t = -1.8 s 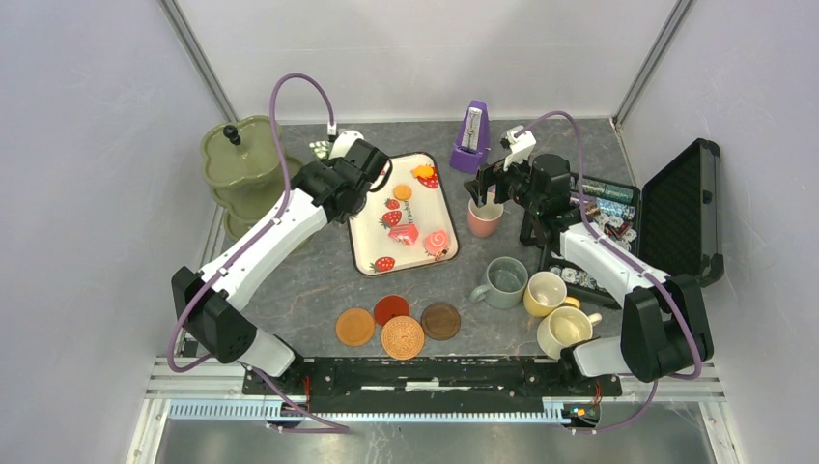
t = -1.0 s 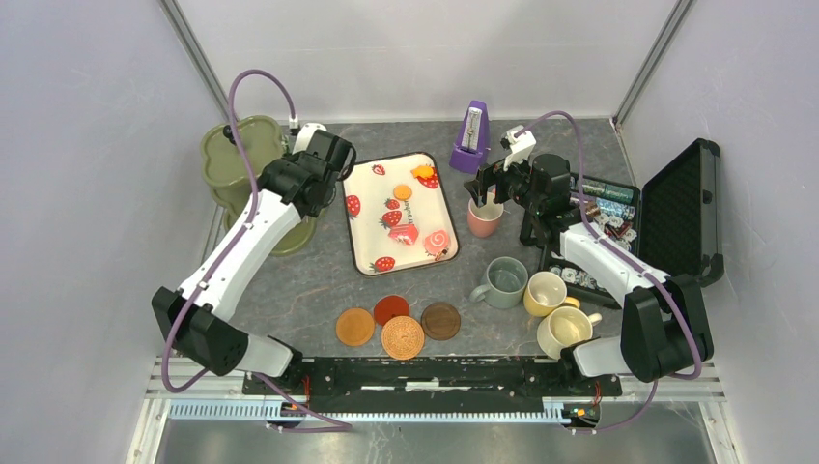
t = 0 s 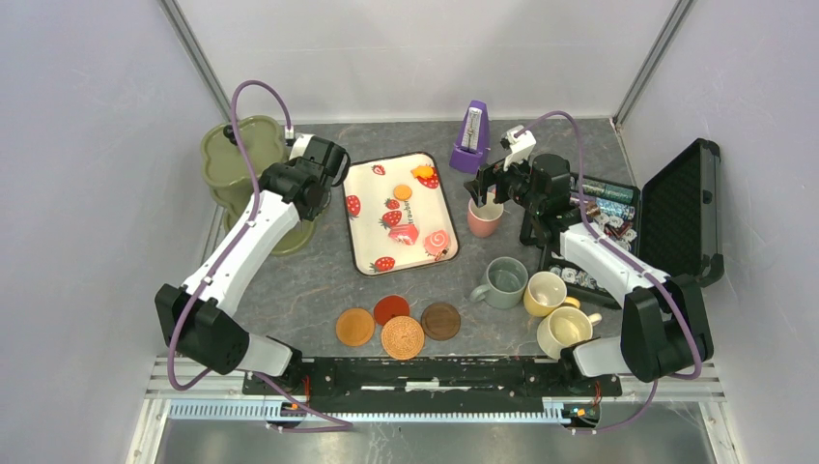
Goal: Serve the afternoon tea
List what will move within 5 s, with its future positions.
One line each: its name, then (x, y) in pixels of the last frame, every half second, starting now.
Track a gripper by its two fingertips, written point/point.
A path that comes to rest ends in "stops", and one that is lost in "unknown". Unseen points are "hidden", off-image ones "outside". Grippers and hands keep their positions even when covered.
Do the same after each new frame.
metal tongs: hidden hidden (296, 195) (295, 194) (294, 190) (300, 191) (340, 202) (369, 215) (378, 233) (386, 243) (386, 229)
robot's left gripper: (283, 208)/(296, 208) (290, 210)/(307, 210) (297, 204)/(315, 202) (300, 203)/(316, 202) (296, 198)/(306, 197) (291, 202)/(300, 201) (304, 201)/(315, 200) (375, 246)/(385, 251) (371, 257)/(380, 262) (371, 256)/(380, 260) (377, 240)/(386, 244)

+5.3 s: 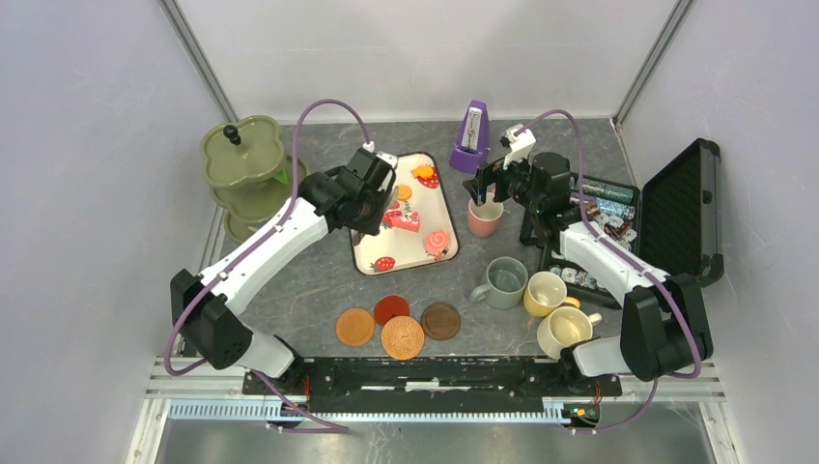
metal tongs: (375, 215) (376, 217) (386, 237) (385, 237) (394, 239) (398, 240) (391, 240) (349, 242) (305, 240) (279, 230) (261, 222)
pink cake slice: (403, 220) (403, 220) (418, 226) (418, 226) (418, 226) (416, 222) hidden (328, 203) hidden hidden hidden
robot's left gripper: (366, 224)/(375, 227) (363, 232)/(372, 235) (374, 254)/(383, 258) (366, 250)/(379, 255) (382, 249)/(396, 255) (386, 255)/(396, 259) (382, 251)/(391, 254) (336, 251)/(346, 253) (292, 257)/(304, 256) (267, 245)/(277, 242) (256, 230)/(266, 226)

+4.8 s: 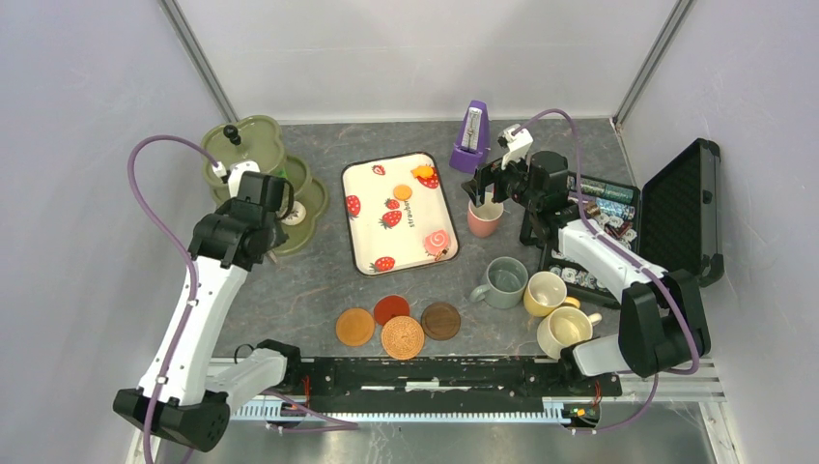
metal tongs: (262, 224) (259, 218) (256, 213) (256, 213) (264, 220) (299, 226) (377, 238) (409, 252) (412, 252) (404, 247) (386, 238)
pink swirl roll cake: (438, 242) (438, 242) (438, 242) (438, 242) (438, 242) (438, 242) (438, 242) (438, 242) (436, 241) (423, 235) (403, 226)
robot's left gripper: (260, 238)/(270, 234) (253, 226)/(262, 221) (251, 225)/(262, 220) (251, 226)/(265, 220) (262, 234)/(275, 228) (294, 246)/(306, 241) (354, 260)/(365, 261) (396, 267)/(407, 271) (405, 266)/(413, 268) (391, 261)/(396, 262) (378, 255)/(385, 255)
robot's right gripper: (463, 183)/(491, 169) (462, 185)/(490, 170) (461, 186)/(488, 172) (459, 186)/(486, 171) (451, 182)/(476, 168) (438, 186)/(463, 169) (442, 185)/(468, 169) (452, 186)/(481, 169) stops

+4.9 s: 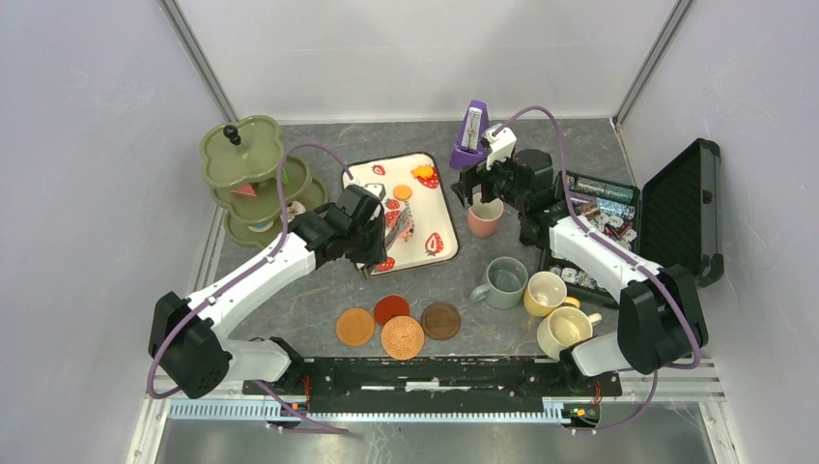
metal tongs: (388, 240) (382, 235) (374, 235) (364, 237) (353, 228) (368, 233) (366, 237) (359, 241) (315, 236) hidden hidden
pink swirl roll cake: (403, 226) (402, 226) (397, 223) (389, 220) (388, 219) (388, 219) (380, 219) (370, 217) (324, 197) hidden hidden
robot's left gripper: (378, 257)/(385, 258) (371, 248)/(377, 248) (366, 252)/(371, 252) (359, 252)/(364, 252) (345, 241)/(354, 241) (356, 247)/(370, 247) (360, 253)/(375, 254) (349, 253)/(358, 254) (307, 249)/(317, 249) (280, 249)/(291, 248) (262, 246)/(273, 245)

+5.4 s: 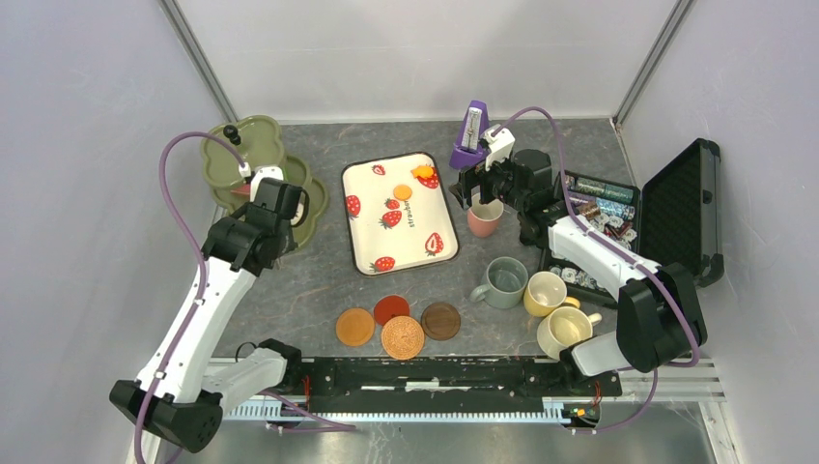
metal tongs: (273, 228) (273, 228) (275, 227) (281, 228) (326, 220) (372, 218) (391, 212) (394, 207) (394, 204) (395, 206) (383, 197)
robot's left gripper: (268, 241)/(279, 239) (267, 240)/(284, 237) (269, 237)/(285, 234) (269, 240)/(286, 237) (320, 234)/(333, 233) (368, 236)/(381, 236) (378, 224)/(393, 225) (380, 221)/(396, 222) stops

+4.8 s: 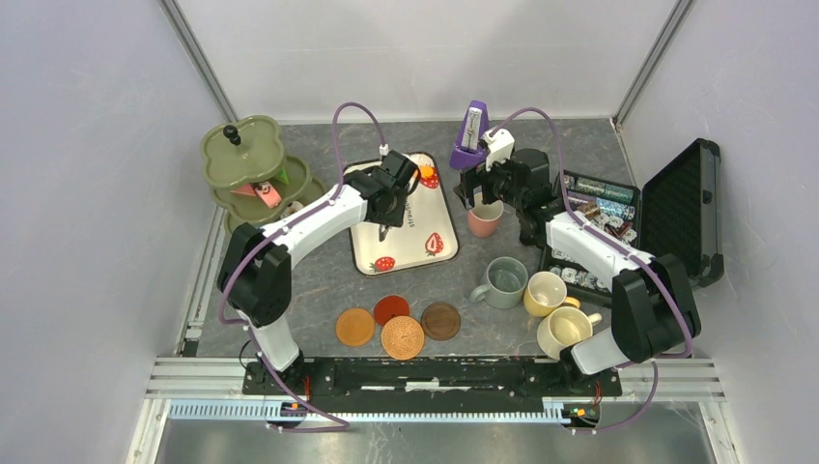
metal tongs: (395, 205) (365, 185) (330, 165) hidden hidden hidden hidden (354, 173) (379, 190) (405, 193) (408, 181)
round orange biscuit: hidden hidden (336, 122) hidden hidden hidden hidden (260, 136) stops
robot's left gripper: (383, 220)/(395, 222) (371, 208)/(382, 210) (320, 177)/(334, 177) (262, 185)/(276, 183) (261, 188)/(274, 185) (265, 182)/(281, 179) (262, 176)/(282, 172) (307, 173)/(326, 172) (373, 211)/(389, 212) (388, 203)/(403, 206) (395, 182)/(410, 189)

